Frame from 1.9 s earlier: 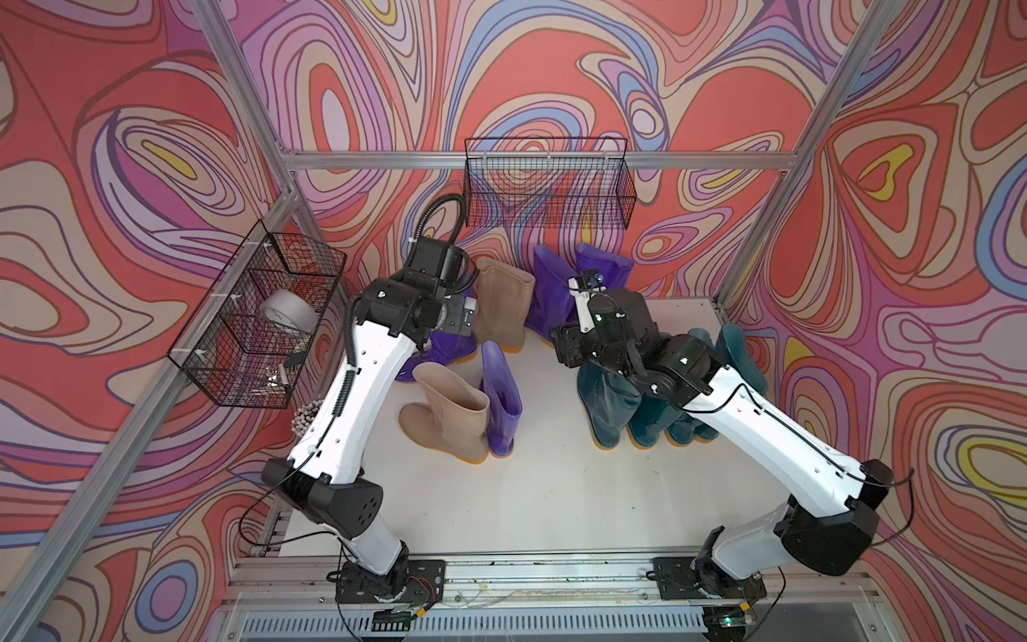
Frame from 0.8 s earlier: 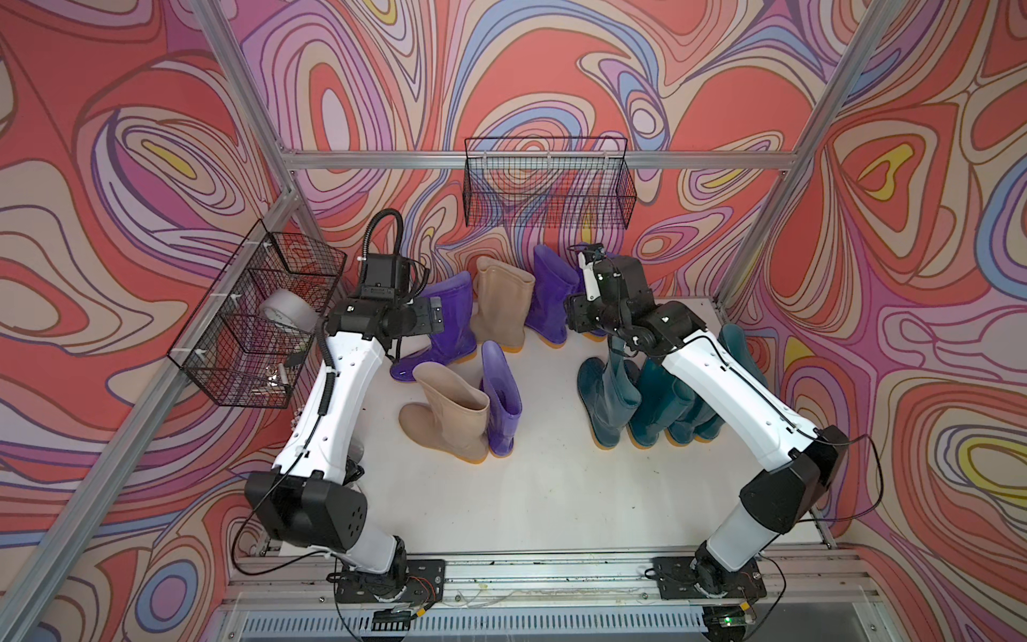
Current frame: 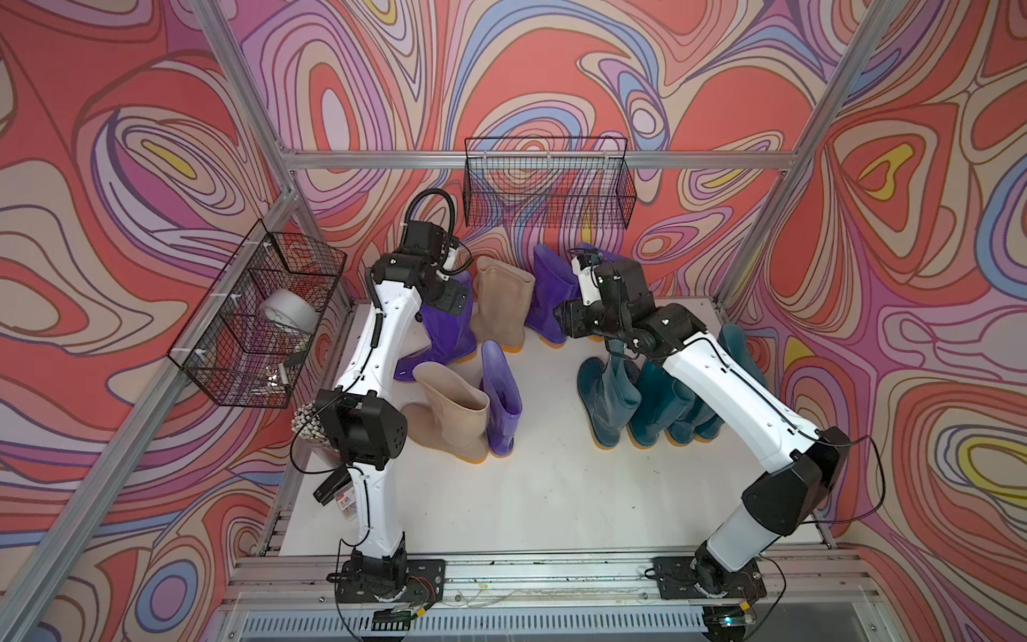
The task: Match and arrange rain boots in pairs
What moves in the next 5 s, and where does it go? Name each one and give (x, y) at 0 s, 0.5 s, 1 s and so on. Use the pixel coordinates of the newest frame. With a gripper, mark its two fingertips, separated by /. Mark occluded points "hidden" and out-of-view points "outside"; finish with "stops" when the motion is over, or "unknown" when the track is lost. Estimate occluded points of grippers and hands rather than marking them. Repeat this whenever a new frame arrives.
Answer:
purple rain boot: (443, 332) (443, 332) (443, 332) (443, 332) (443, 332) (443, 332) (451, 342) (470, 338) (512, 334) (548, 338) (551, 339)
robot's left gripper: (422, 286)/(460, 301) (431, 292)/(450, 301) (415, 274)/(455, 291) (421, 285)/(458, 301) (419, 286)/(452, 301) (442, 294)/(443, 295) (450, 300)/(451, 301) (473, 307)/(475, 308) (518, 307)/(519, 309) (554, 313)/(555, 315) (556, 312)/(557, 314)
robot's right gripper: (555, 311)/(580, 306) (555, 313)/(580, 308) (553, 315)/(578, 309) (553, 317)/(577, 311) (552, 316)/(576, 310) (550, 317)/(575, 312) (551, 315)/(575, 310) (552, 317)/(577, 310) (571, 306)/(599, 301) (606, 297)/(636, 297) (583, 320)/(612, 307)

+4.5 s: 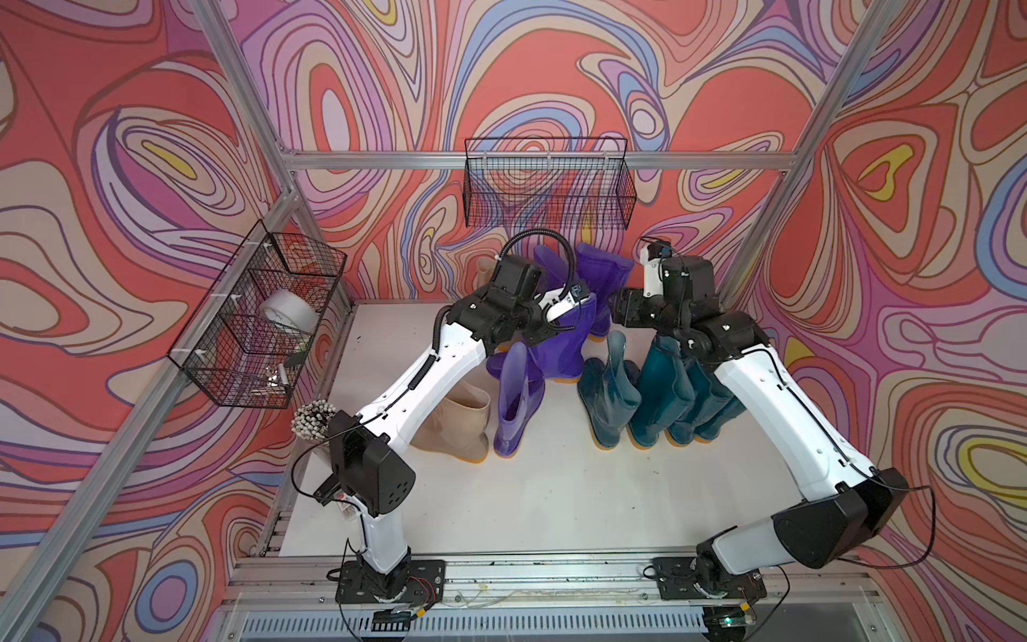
purple rain boot: (550, 339) (551, 339) (552, 340) (552, 340) (555, 340) (557, 318) (576, 326) (580, 330) (570, 340) (569, 353) (563, 372)
robot's left gripper: (555, 312)/(556, 314) (556, 312)/(557, 314) (553, 310)/(553, 312) (552, 312)/(553, 314) (538, 276)/(556, 305) (461, 252)/(508, 278) (492, 345)/(526, 356) (502, 378)/(541, 390) (520, 378)/(523, 379) (511, 370)/(513, 370) (524, 377)/(526, 377)
robot's right gripper: (607, 298)/(636, 298) (582, 322)/(611, 307) (572, 327)/(595, 300) (562, 317)/(567, 306) (568, 311)/(569, 310) (572, 293)/(574, 293) (593, 303)/(594, 302) (596, 308)/(598, 308) (585, 315)/(587, 315) (580, 331)/(581, 331) (572, 350)/(574, 350)

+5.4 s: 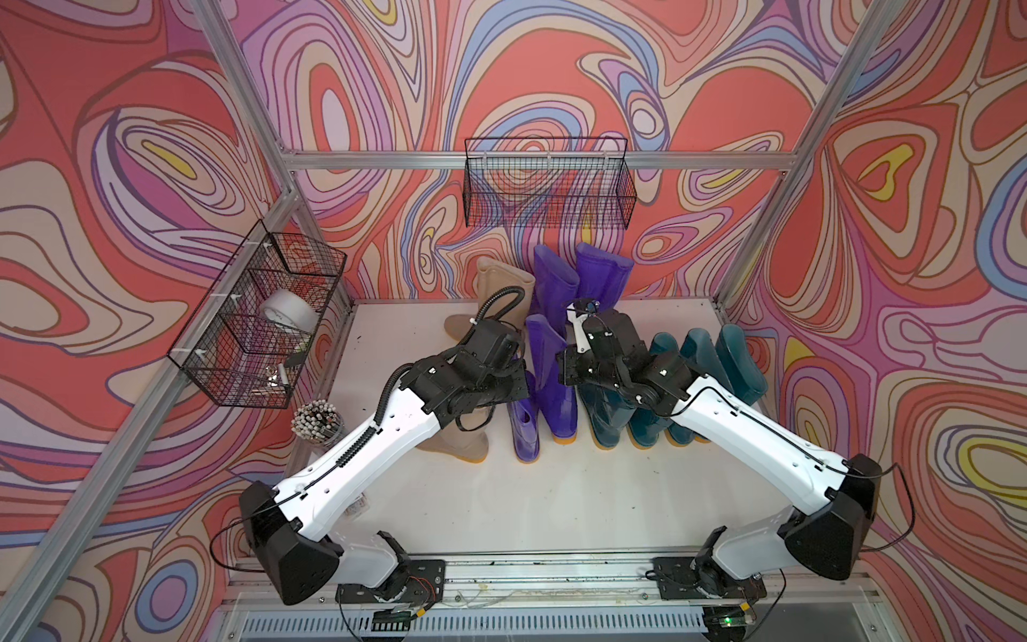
purple rain boot: (552, 377) (554, 384) (561, 392) (566, 398) (569, 404) stops
beige rain boot: (449, 416) (449, 416) (449, 416) (449, 416) (449, 416) (449, 416) (449, 416) (449, 416) (440, 412) (449, 357) (422, 323)
robot's left gripper: (520, 380)/(522, 380) (531, 379)/(533, 378) (553, 376)/(555, 376) (535, 383)/(537, 383) (527, 371)/(545, 371) (457, 353)/(489, 342) (428, 412)/(467, 376) (438, 412)/(470, 376) (437, 396)/(439, 394) (441, 319)/(443, 319) (415, 300)/(416, 301)
robot's right gripper: (557, 355)/(558, 355) (567, 363)/(569, 363) (582, 376)/(584, 376) (575, 380)/(578, 380) (567, 374)/(586, 371) (559, 346)/(582, 341) (554, 345)/(578, 338) (550, 344)/(574, 336) (548, 342)/(573, 334) (541, 341)/(564, 333) (548, 335)/(570, 329)

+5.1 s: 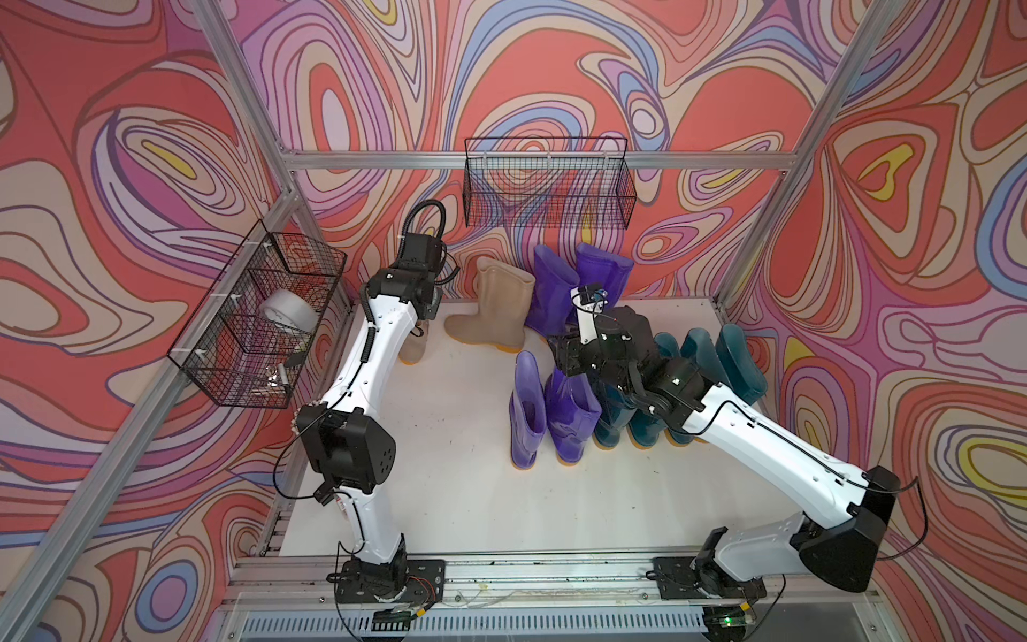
beige rain boot: (497, 308) (497, 308) (497, 308) (497, 308) (497, 308) (497, 308) (496, 308) (486, 308) (465, 317) (462, 318) (456, 326)
robot's left gripper: (410, 298)/(412, 299) (414, 304)/(415, 305) (391, 295)/(410, 307) (391, 239)/(432, 239) (488, 305)/(512, 286) (452, 308)/(479, 290) (423, 346)/(453, 327) (413, 361)/(443, 341) (408, 364)/(438, 343) (402, 371)/(432, 350) (404, 374)/(434, 352)
robot's right gripper: (548, 336)/(570, 331) (549, 342)/(571, 336) (548, 347)/(569, 342) (551, 341)/(573, 335) (571, 317)/(594, 313) (536, 296)/(556, 291) (519, 294)/(538, 289) (512, 296)/(513, 295) (462, 307)/(463, 306) (449, 310)/(450, 309) (431, 329)/(443, 321)

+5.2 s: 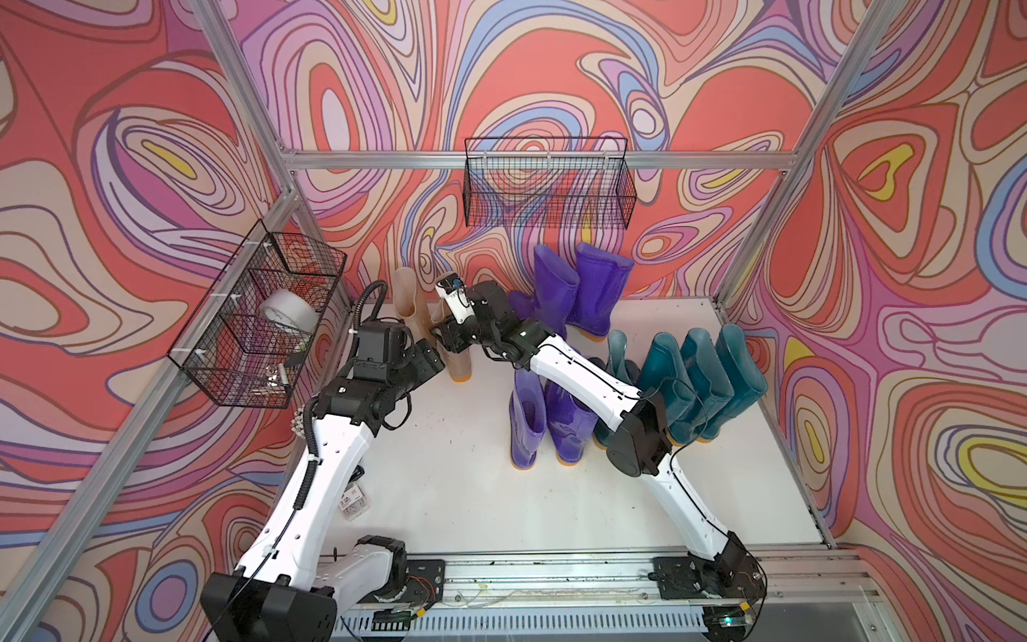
purple rain boot: (547, 299) (547, 299) (547, 299) (547, 299) (547, 299) (547, 299) (547, 299) (547, 299) (546, 299) (533, 303) (512, 311)
robot's left gripper: (406, 374)/(437, 352) (426, 365)/(453, 348) (381, 310)/(416, 292) (375, 298)/(416, 282) (399, 320)/(419, 313) (419, 318)/(421, 317) (420, 327)/(428, 325) (403, 330)/(437, 317) (407, 357)/(440, 345) stops
robot's right gripper: (430, 329)/(446, 319) (495, 265)/(518, 253) (552, 282)/(575, 274) (560, 282)/(583, 274) (559, 290)/(582, 282) (560, 289)/(584, 282) (558, 289)/(585, 280) (558, 288)/(588, 279) (562, 287)/(577, 283) (535, 290)/(537, 290) (508, 293)/(509, 293)

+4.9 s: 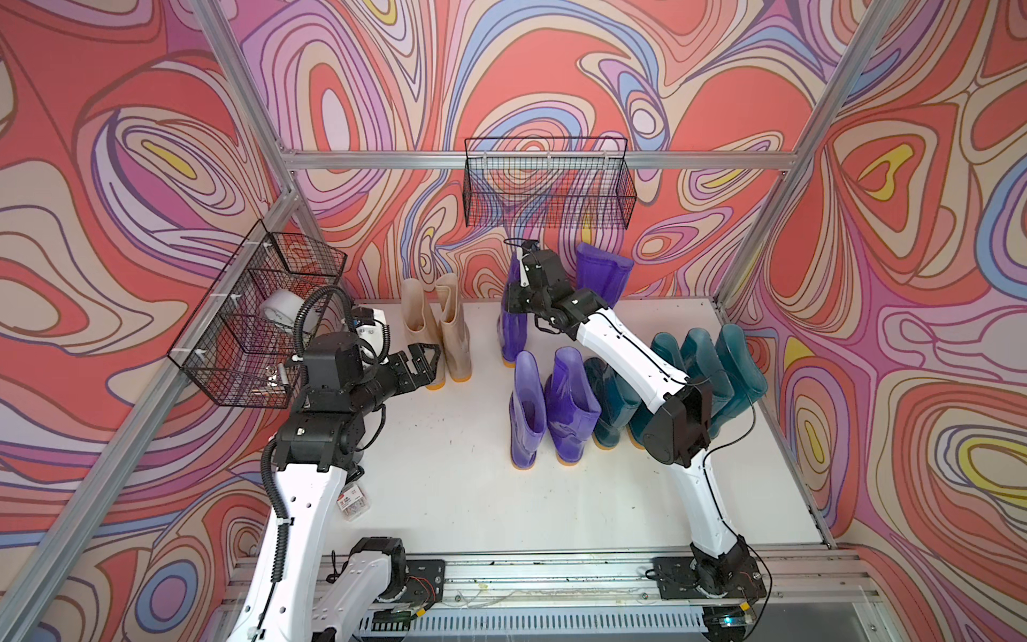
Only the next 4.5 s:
purple rain boot: (591, 294) (591, 294) (591, 294) (591, 294) (591, 294) (590, 294) (589, 294) (582, 294) (561, 297) (546, 299)
robot's left gripper: (404, 359)/(439, 349) (405, 359)/(440, 349) (407, 359)/(441, 349) (413, 356)/(445, 345) (435, 347)/(463, 338) (457, 342)/(483, 335) (459, 338)/(485, 331) (458, 338)/(484, 331) (455, 345)/(481, 339) (451, 347)/(478, 343)
robot's right gripper: (510, 290)/(511, 290) (495, 298)/(497, 298) (497, 298)/(499, 298) (496, 296)/(517, 292) (596, 259)/(625, 256) (626, 277)/(658, 272) (609, 276)/(633, 271) (603, 273)/(603, 273) (555, 274)/(556, 274) (544, 276)/(545, 276)

